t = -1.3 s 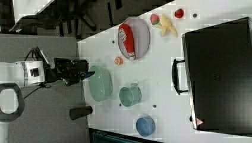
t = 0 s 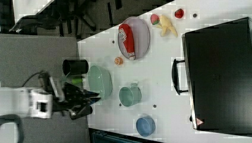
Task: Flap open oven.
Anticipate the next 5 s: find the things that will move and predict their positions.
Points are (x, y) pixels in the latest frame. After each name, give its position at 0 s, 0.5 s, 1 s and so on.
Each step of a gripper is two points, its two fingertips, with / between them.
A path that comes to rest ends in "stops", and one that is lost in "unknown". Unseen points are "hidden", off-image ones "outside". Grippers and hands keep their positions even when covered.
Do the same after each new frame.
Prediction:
oven door with black handle: (187, 78) (187, 78) (187, 78) (187, 78) (185, 78) (183, 77) (182, 76) (179, 75) stops
black robot gripper: (101, 98)/(99, 94) (125, 94)/(124, 91) (150, 90)/(149, 87) (175, 86)/(174, 84) (176, 83)/(175, 81) (177, 80)/(176, 79) (177, 78)/(176, 76) (171, 77)/(170, 76) (165, 76)/(164, 74) (159, 74)/(158, 72) (137, 68)/(135, 66)

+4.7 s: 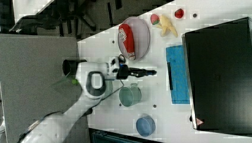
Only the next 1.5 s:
black robot gripper: (156, 73)/(156, 71) (122, 65)/(120, 62) (112, 76)/(110, 73) (102, 88)/(101, 84)

